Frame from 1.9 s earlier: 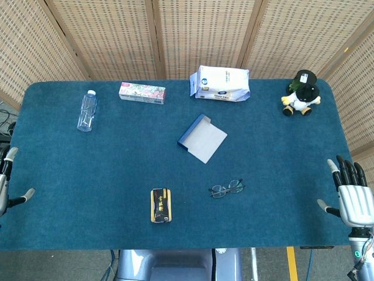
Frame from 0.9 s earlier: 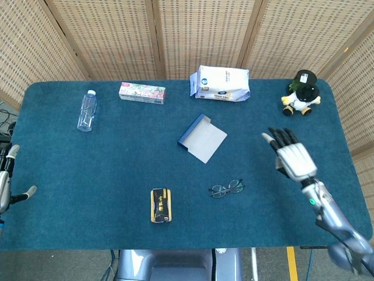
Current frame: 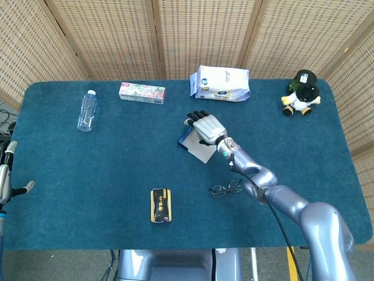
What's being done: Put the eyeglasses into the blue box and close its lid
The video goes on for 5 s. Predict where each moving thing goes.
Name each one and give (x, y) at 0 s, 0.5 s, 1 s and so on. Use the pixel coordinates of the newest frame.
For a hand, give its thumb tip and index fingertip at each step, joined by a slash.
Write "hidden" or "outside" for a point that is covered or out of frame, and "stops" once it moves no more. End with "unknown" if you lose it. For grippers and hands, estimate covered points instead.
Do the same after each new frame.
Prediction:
blue box with lid: (202, 139) (202, 139) (206, 140) (223, 144) (234, 149) stops
left robot hand: (33, 182)/(16, 142) (33, 182)/(15, 142) (32, 181)/(13, 142) (33, 182)/(15, 142) (36, 183)/(20, 143) (39, 184)/(24, 143) (42, 185)/(28, 144) stops
right robot hand: (200, 142)/(185, 122) (191, 142)/(179, 124) (192, 139)/(185, 129) (212, 137)/(204, 126) (237, 134)/(231, 123) (239, 127)/(231, 112) (224, 148)/(213, 122) (235, 179)/(226, 162) (234, 190)/(226, 178) (230, 192)/(223, 182) (229, 192)/(223, 183)

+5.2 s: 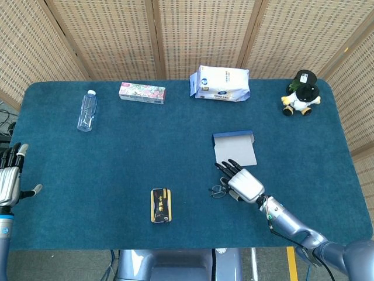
thin-framed eyeglasses: (227, 188) (227, 188) (226, 188) (227, 174) (234, 152) (236, 146) (233, 144) (231, 142) stops
right robot hand: (229, 191)/(223, 183) (229, 193)/(223, 185) (229, 190)/(225, 185) (229, 175)/(226, 169) (242, 162)/(236, 146) (242, 157)/(237, 141) (238, 155)/(233, 140) (235, 153)/(229, 138) (235, 151)/(228, 135) (236, 151)/(227, 129) (236, 152)/(227, 127)

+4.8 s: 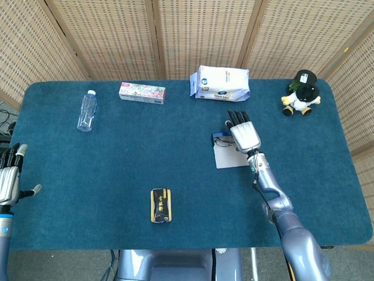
blue box with lid: (234, 149) (234, 149) (234, 149) (234, 149) (234, 149) (234, 149) (233, 148) (232, 141) (231, 138) (232, 140) (231, 148)
right robot hand: (237, 149)/(226, 123) (236, 158)/(227, 136) (235, 166)/(228, 147) (236, 170)/(229, 152) (235, 168)/(228, 152) (235, 168)/(228, 152) (235, 167)/(228, 152) (233, 159)/(228, 146) (234, 152)/(230, 137) (234, 154)/(232, 140) (233, 160)/(230, 148)

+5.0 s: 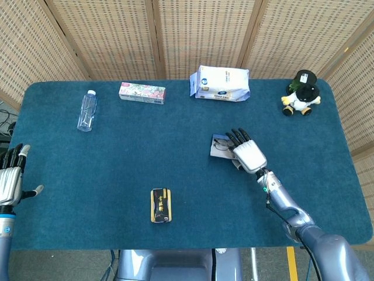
blue box with lid: (231, 148) (228, 164) stops
thin-framed eyeglasses: (229, 146) (227, 164) hidden hidden hidden hidden hidden hidden hidden hidden hidden
right robot hand: (233, 160)/(230, 148) (233, 175)/(229, 163) (234, 173)/(229, 162) (233, 169)/(228, 158) (231, 165)/(221, 149) (229, 168)/(216, 143) (231, 181)/(214, 149) (229, 178)/(214, 150) (227, 174)/(219, 153) (227, 174)/(216, 151) (225, 172)/(213, 144)

